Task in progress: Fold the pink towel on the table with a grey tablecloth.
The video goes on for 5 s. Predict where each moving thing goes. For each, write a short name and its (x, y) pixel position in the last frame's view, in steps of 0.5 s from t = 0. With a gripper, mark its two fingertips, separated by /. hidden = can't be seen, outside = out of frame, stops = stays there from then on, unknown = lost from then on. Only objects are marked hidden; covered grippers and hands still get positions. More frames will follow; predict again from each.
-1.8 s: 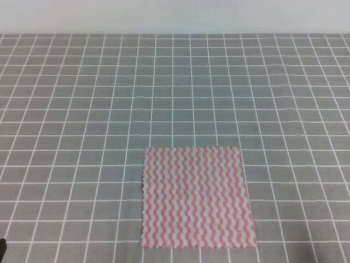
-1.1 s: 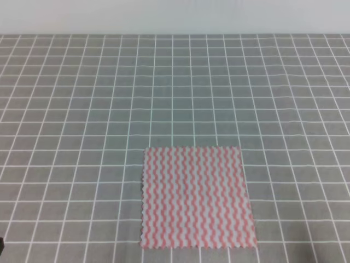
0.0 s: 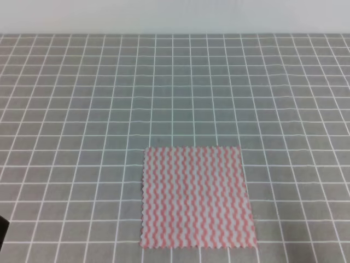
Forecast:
left gripper: (8, 221)/(7, 227) outside outside (67, 178)/(68, 185) (101, 175)/(101, 184) (119, 185)/(120, 193) (131, 190)/(131, 198) (130, 190)/(130, 198) (131, 190)/(131, 199) (132, 191)/(131, 200) (133, 193)/(133, 201)
right gripper: outside outside outside (322, 215)/(320, 227) (260, 220)/(261, 233) (250, 224)/(252, 242) (242, 226)/(244, 247) (237, 223)/(240, 245) (237, 223)/(241, 244) (236, 224)/(242, 245) (236, 225)/(244, 246)

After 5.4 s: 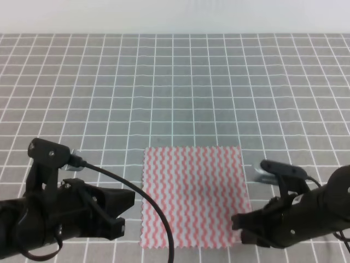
pink zigzag towel: (196, 197) (196, 197) (196, 197) (196, 197) (196, 197) (193, 193) (190, 184) stops
left gripper: (134, 193)/(133, 202) (134, 193)/(133, 202) (134, 194)/(134, 202) (135, 194)/(134, 203) (135, 194)/(134, 203) (136, 195)/(134, 203) (144, 204)/(142, 210) (160, 197)/(166, 207) (157, 224)/(170, 230) (148, 231)/(160, 236) (143, 231)/(153, 237)
right gripper: (233, 222)/(242, 242) (233, 222)/(238, 240) (233, 225)/(238, 243) (234, 226)/(241, 243) (234, 228)/(244, 245) (227, 203)/(235, 217) (221, 179)/(230, 190) (219, 175)/(227, 186) stops

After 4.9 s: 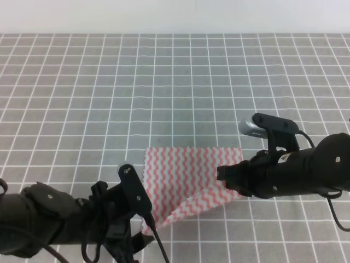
pink zigzag towel: (190, 183) (190, 182) (190, 182) (193, 179) (195, 175) (197, 173) stops
left gripper: (143, 232)/(154, 238) (142, 226)/(150, 231) (142, 220)/(145, 225) (145, 198)/(147, 202) (148, 175)/(149, 179) (151, 171)/(152, 174) (151, 164)/(152, 168) (152, 162)/(153, 166) (153, 164)/(153, 168) (151, 162)/(151, 166) (147, 155)/(147, 160)
right gripper: (218, 175)/(227, 187) (218, 176)/(227, 188) (218, 176)/(227, 188) (222, 172)/(231, 184) (226, 167)/(234, 180) (231, 163)/(241, 178) (231, 160)/(241, 175) (229, 156)/(238, 171) stops

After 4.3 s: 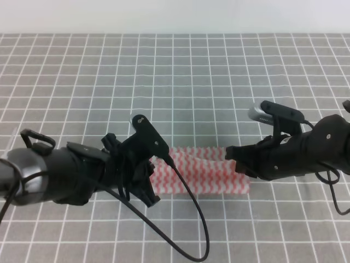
left gripper: (153, 165)/(153, 169) (149, 158)/(149, 163) (145, 151)/(144, 157) (166, 156)/(164, 162) (163, 168)/(162, 173) (164, 167)/(163, 172) (167, 163)/(165, 168) (169, 159)/(166, 164) (168, 153)/(166, 159) (175, 153)/(173, 159) (174, 151)/(172, 158)
right gripper: (226, 156)/(237, 170) (226, 155)/(237, 170) (226, 155)/(237, 170) (227, 153)/(236, 168) (227, 148)/(233, 161) (224, 147)/(230, 160) (222, 160)/(230, 176) (220, 170)/(231, 188) (220, 167)/(231, 185) (223, 173)/(238, 191) (219, 160)/(231, 178)

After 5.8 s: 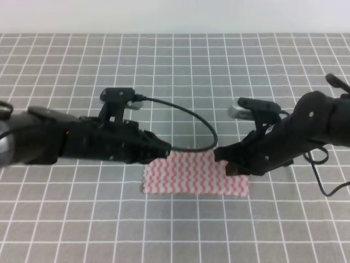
pink zigzag towel: (196, 171) (196, 171) (195, 171) (195, 171) (195, 171) (195, 171) (195, 171) (195, 171) (195, 171) (193, 170) (188, 169)
left gripper: (171, 146)/(168, 155) (169, 158)/(166, 169) (165, 155)/(163, 167) (161, 152)/(159, 167) (160, 154)/(157, 171) stops
right gripper: (215, 156)/(227, 174) (223, 150)/(235, 169) (227, 148)/(238, 167) (233, 144)/(241, 164) (235, 144)/(241, 166) (232, 146)/(237, 168) (231, 147)/(236, 169) (230, 149)/(235, 171) (228, 148)/(233, 172) (223, 143)/(229, 168) (213, 132)/(215, 158)

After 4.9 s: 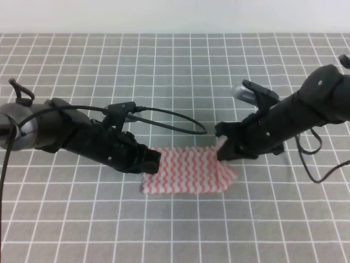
pink zigzag towel: (189, 169) (183, 169) (176, 168) (172, 169) (171, 170) stops
left gripper: (160, 154)/(157, 172) (156, 151)/(154, 167) (153, 148)/(150, 163) (150, 147)/(148, 162) stops
right gripper: (217, 133)/(219, 159) (201, 131)/(202, 155) (185, 128)/(185, 152) (173, 131)/(171, 155) (166, 134)/(165, 158) (163, 136)/(164, 160) (161, 137)/(161, 160) (158, 137)/(159, 160) (157, 136)/(157, 160) (155, 139)/(155, 163) (155, 140)/(153, 163)

